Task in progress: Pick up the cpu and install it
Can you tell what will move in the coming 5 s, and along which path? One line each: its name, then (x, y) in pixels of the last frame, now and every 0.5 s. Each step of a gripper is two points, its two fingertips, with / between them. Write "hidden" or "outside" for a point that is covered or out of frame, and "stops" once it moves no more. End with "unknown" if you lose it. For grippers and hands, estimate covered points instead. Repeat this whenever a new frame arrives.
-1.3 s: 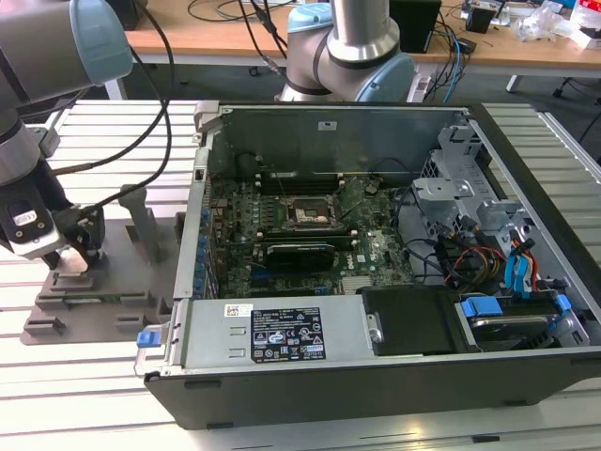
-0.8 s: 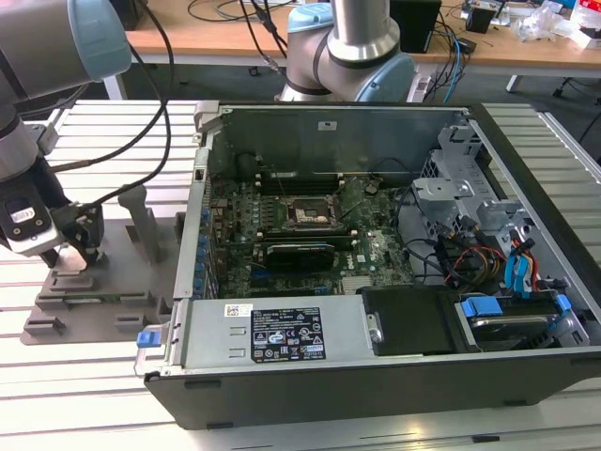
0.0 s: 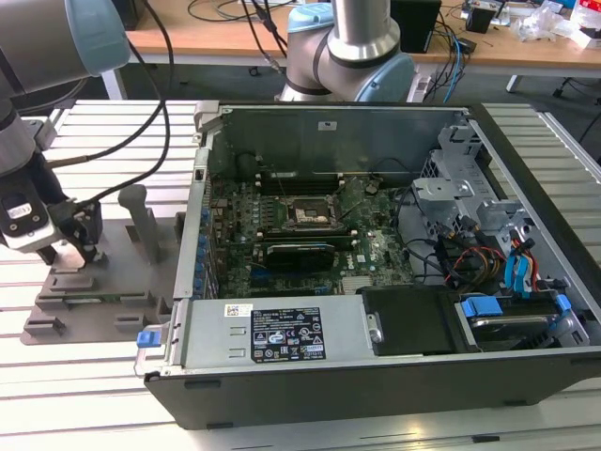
silver square CPU: (68, 258) (66, 257) (65, 255) (63, 253) (62, 251) (60, 249) (58, 247) (57, 245) (55, 243) stops
gripper: (97, 262)/(64, 265) (96, 261)/(63, 263) (94, 259)/(61, 261) (93, 257)/(60, 259) (92, 254)/(58, 257) (90, 252)/(56, 254) (88, 250)/(54, 252) (87, 248)/(53, 250) (86, 246)/(51, 248) stops

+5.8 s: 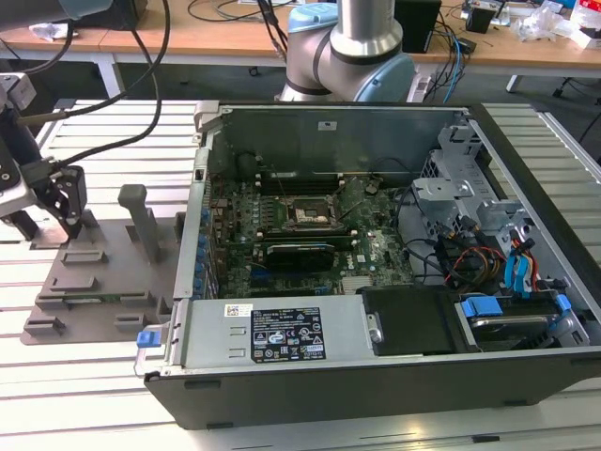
silver square CPU: (50, 236) (47, 233) (46, 230) (44, 228) (42, 225) (41, 223) (39, 220) (36, 217) (33, 213) (30, 208) (26, 204)
gripper: (81, 239)/(46, 241) (80, 236)/(43, 238) (78, 234)/(42, 236) (77, 232)/(40, 234) (76, 230)/(39, 232) (75, 228)/(37, 230) (73, 225)/(35, 227) (71, 222)/(33, 225) (68, 218)/(30, 220) (65, 213)/(26, 215) (63, 209)/(23, 211)

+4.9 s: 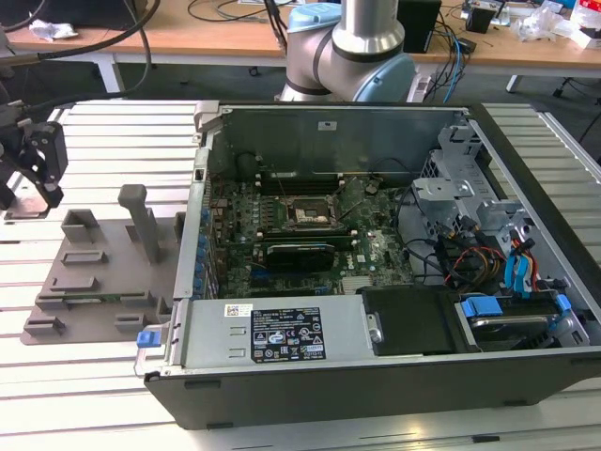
silver square CPU: (27, 205) (23, 199) (19, 193) (14, 187) (10, 181) (7, 176) (3, 171) (5, 169) (10, 168) (15, 167) (20, 167)
gripper: (63, 210)/(24, 212) (61, 206)/(21, 208) (58, 202)/(18, 204) (54, 195)/(13, 197) (50, 188)/(7, 190) (47, 185)/(5, 187) (45, 180)/(1, 182) (43, 178)/outside (43, 177)/outside (48, 177)/(5, 179) (61, 177)/(17, 179)

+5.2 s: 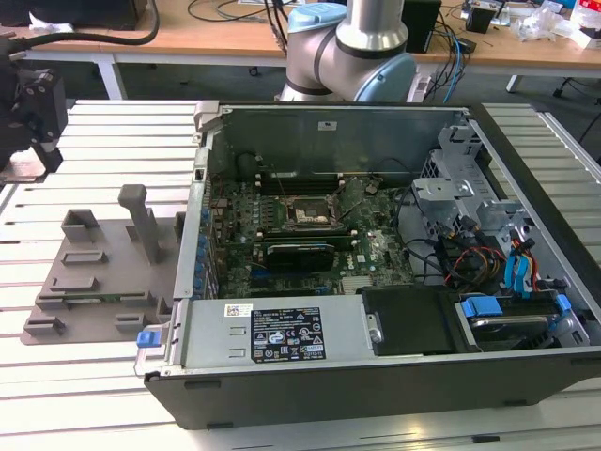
silver square CPU: (22, 166) (37, 166) (53, 166) (68, 166) (84, 165) (100, 165) (117, 165) (134, 165) (151, 165) (166, 165) (174, 165)
gripper: (64, 177)/(21, 179) (75, 177)/(32, 179) (88, 176)/(46, 178) (103, 176)/(61, 178) (118, 176)/(76, 178) (134, 175)/(92, 177) (147, 175)/(106, 177) (153, 175)/(112, 177) (163, 175)/(122, 177) (197, 175)/(156, 177) (204, 175)/(164, 177)

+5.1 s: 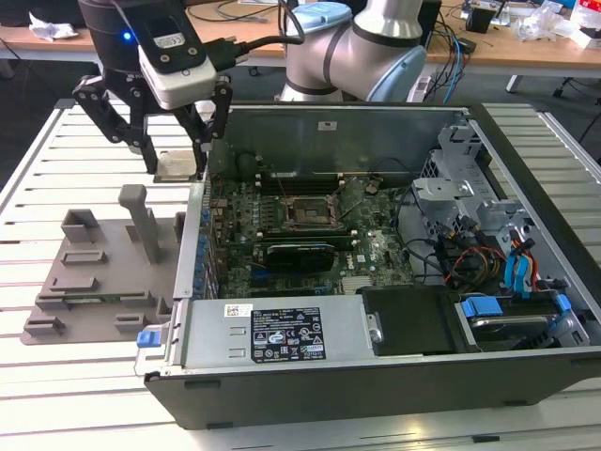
silver square CPU: (176, 165) (186, 165) (201, 166) (222, 166) (246, 164) (268, 162) (290, 161) (312, 160) (322, 164) (326, 169) (325, 175)
gripper: (206, 175)/(165, 177) (214, 175)/(174, 176) (226, 174)/(187, 176) (249, 175)/(210, 177) (269, 172)/(232, 174) (288, 169)/(251, 170) (308, 166)/(272, 168) (330, 166)/(295, 167) (343, 169)/(310, 170) (342, 171)/(309, 172) (339, 177)/(308, 179)

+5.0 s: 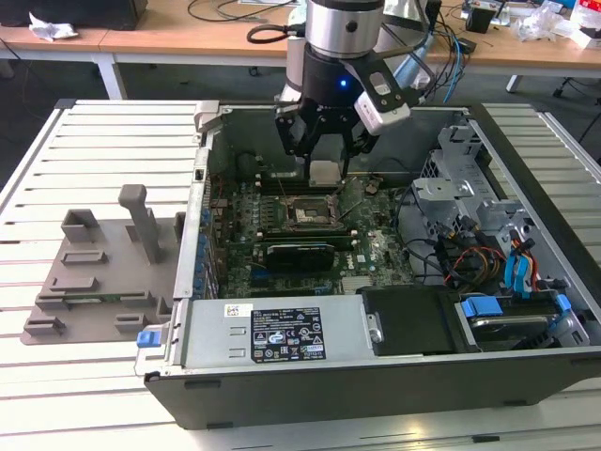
gripper: (339, 177)/(308, 179) (338, 183)/(308, 184) (338, 185)/(307, 186) (338, 185)/(307, 186) (338, 185)/(307, 186) (338, 185)/(307, 186) (338, 186)/(307, 186) stops

